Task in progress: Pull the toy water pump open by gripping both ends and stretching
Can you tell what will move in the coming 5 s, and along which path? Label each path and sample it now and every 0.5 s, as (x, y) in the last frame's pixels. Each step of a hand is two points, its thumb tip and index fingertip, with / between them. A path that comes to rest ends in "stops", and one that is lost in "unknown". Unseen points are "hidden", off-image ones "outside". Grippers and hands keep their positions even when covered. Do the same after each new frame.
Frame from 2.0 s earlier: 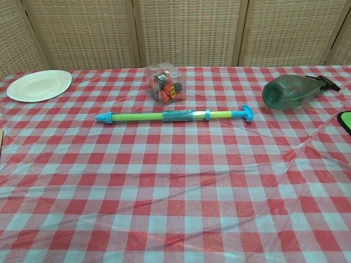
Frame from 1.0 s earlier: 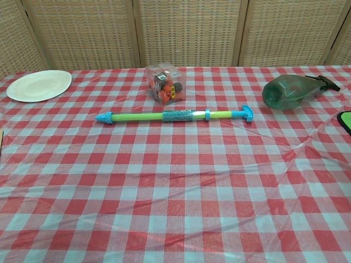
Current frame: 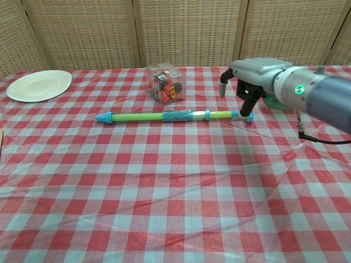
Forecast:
green and blue toy water pump: (174, 116) (174, 116) (174, 116) (174, 116) (175, 116) (176, 117) (163, 110) (158, 98) (159, 94) (154, 91) (149, 92)
right robot hand: (232, 119)/(222, 96) (227, 115)/(221, 98) (225, 115)/(222, 104) (226, 116)/(223, 107) (231, 121)/(229, 112) (232, 123)/(230, 115) (228, 115)/(225, 106) (230, 102)/(228, 91) (233, 98)/(231, 87) (230, 95)/(228, 83) (225, 97)/(223, 85)

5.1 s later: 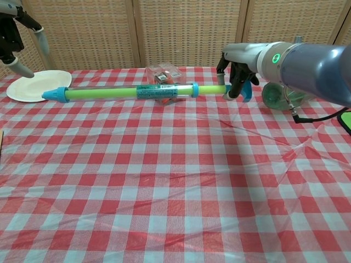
green and blue toy water pump: (148, 92) (146, 93) (145, 89) (144, 87) (145, 87) (143, 87) (143, 89) (146, 90) (150, 87) (163, 114) (170, 129)
left robot hand: (32, 76)/(47, 53) (45, 89)/(59, 67) (54, 98)/(65, 78) (60, 98)/(69, 81) (63, 94)/(70, 82) (45, 96)/(50, 83) (22, 103)/(28, 91) (11, 108)/(17, 97) (10, 108)/(16, 96) (12, 118)/(33, 83) (8, 113)/(34, 56)
right robot hand: (224, 97)/(222, 85) (222, 98)/(220, 87) (221, 95)/(220, 84) (222, 93)/(221, 82) (224, 94)/(224, 82) (242, 93)/(242, 82) (265, 91)/(266, 79) (280, 89)/(281, 77) (290, 87)/(291, 74) (303, 104)/(293, 70) (318, 112)/(298, 62)

